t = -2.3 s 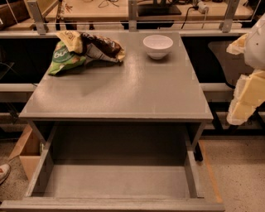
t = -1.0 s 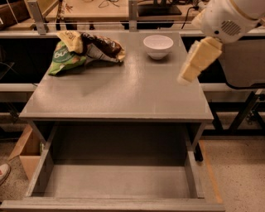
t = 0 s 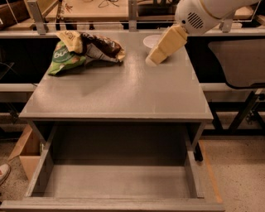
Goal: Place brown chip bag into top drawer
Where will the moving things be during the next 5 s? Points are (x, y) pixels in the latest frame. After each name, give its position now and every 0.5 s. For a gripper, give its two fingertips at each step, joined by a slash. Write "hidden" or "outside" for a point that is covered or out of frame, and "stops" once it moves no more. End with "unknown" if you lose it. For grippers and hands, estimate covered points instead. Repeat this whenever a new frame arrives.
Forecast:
brown chip bag: (92, 47) (92, 47) (92, 47) (92, 47) (92, 47) (92, 47) (92, 47) (92, 47) (91, 47) (95, 43) (101, 38)
robot gripper: (149, 63)/(176, 17) (139, 58)/(166, 17) (121, 59)/(145, 22) (100, 62)/(119, 27) (92, 61)/(106, 27) (90, 61)/(105, 27) (87, 60)/(102, 25) (84, 58)/(102, 23) (83, 54)/(102, 22) (89, 41)/(97, 28) (98, 30)/(101, 25)

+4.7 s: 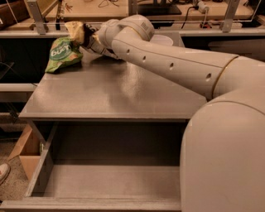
brown chip bag: (96, 41) (102, 36) (107, 29) (108, 35) (115, 31) (118, 33) (120, 34) (112, 46) (107, 59) (97, 75) (81, 90)
robot gripper: (92, 36)/(95, 30) (100, 26)/(103, 21) (106, 15)/(109, 11) (106, 20)/(110, 16) (118, 15)/(122, 10) (120, 14)/(125, 9) (123, 12)/(128, 7) (119, 25)/(123, 20) (116, 38)/(120, 33) (108, 54)/(113, 47) (93, 71)/(97, 63)

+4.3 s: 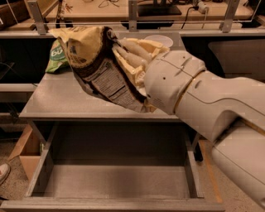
brown chip bag: (102, 70) (86, 85) (71, 100) (61, 117) (63, 136) (75, 143) (86, 150) (91, 150) (92, 150) (91, 162) (89, 174)
robot gripper: (113, 48)/(118, 42) (98, 65)/(102, 58) (82, 82)/(87, 74) (72, 101)/(76, 92) (72, 123)/(77, 115) (83, 131)/(87, 124) (94, 140)/(98, 133) (100, 140)/(103, 134) (101, 141)/(104, 134) (96, 155)/(112, 124) (92, 169)/(120, 113)

